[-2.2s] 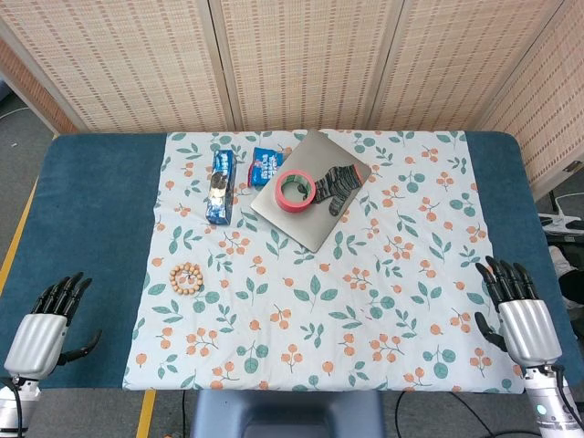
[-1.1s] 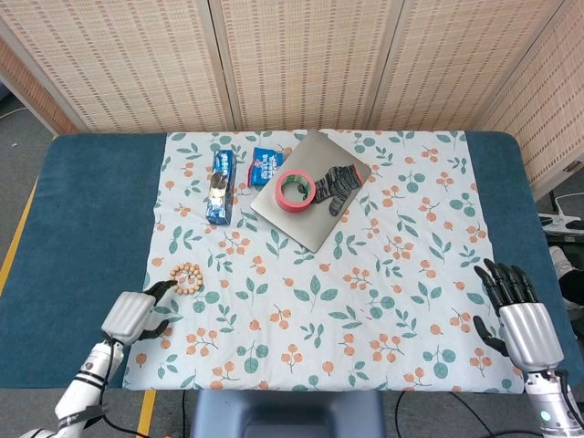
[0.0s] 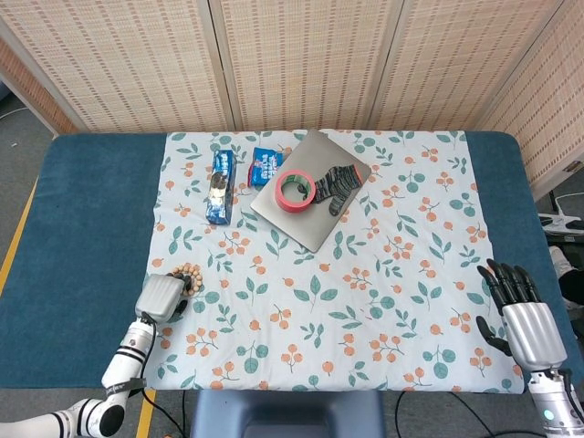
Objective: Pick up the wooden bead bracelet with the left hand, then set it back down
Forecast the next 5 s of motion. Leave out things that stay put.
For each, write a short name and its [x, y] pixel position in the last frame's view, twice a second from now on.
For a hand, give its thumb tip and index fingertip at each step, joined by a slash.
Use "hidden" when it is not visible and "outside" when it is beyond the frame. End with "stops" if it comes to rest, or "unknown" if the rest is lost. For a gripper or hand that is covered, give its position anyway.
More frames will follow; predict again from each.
wooden bead bracelet: [186, 278] [185, 281] [176, 277] [161, 268] [162, 263] [172, 251] [168, 242] [167, 235] stops
left robot hand: [186, 301]/[191, 278] [187, 295]/[190, 278] [180, 283]/[181, 270] [165, 267]/[162, 256] [164, 259]/[160, 249] [171, 244]/[169, 238] [164, 238]/[169, 234] [164, 233]/[172, 230] [165, 229]/[171, 229] stops
right robot hand: [478, 317]/[477, 266] [479, 317]/[478, 266] [478, 317]/[478, 266] [476, 318]/[474, 268] [473, 319]/[471, 269] [470, 321]/[467, 271] [467, 322]/[462, 273] [466, 323]/[461, 273] stops

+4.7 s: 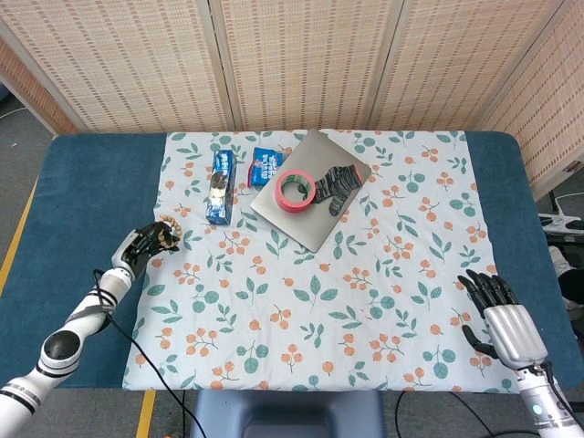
left robot hand: [165, 225]/[171, 229] [164, 227]/[171, 233] [165, 228]/[172, 234] [167, 229]/[175, 236] [172, 232]/[181, 237] [174, 233]/[182, 237] [176, 238]/[184, 231] [174, 237]/[181, 234] [168, 230]/[176, 238] [163, 227]/[174, 237] [168, 232]/[178, 237]

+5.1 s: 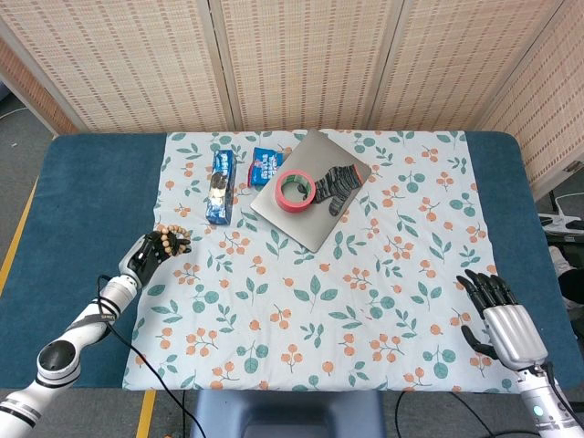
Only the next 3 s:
wooden bead bracelet: [174, 240] [177, 240] [174, 241] [171, 257] [185, 280] [188, 285] [188, 286]
left robot hand: [170, 234]/[179, 237] [176, 235]/[182, 241] [174, 235]/[180, 242] [167, 268]/[173, 249] [182, 291]/[186, 259] [168, 288]/[171, 249] [125, 325]/[127, 281]

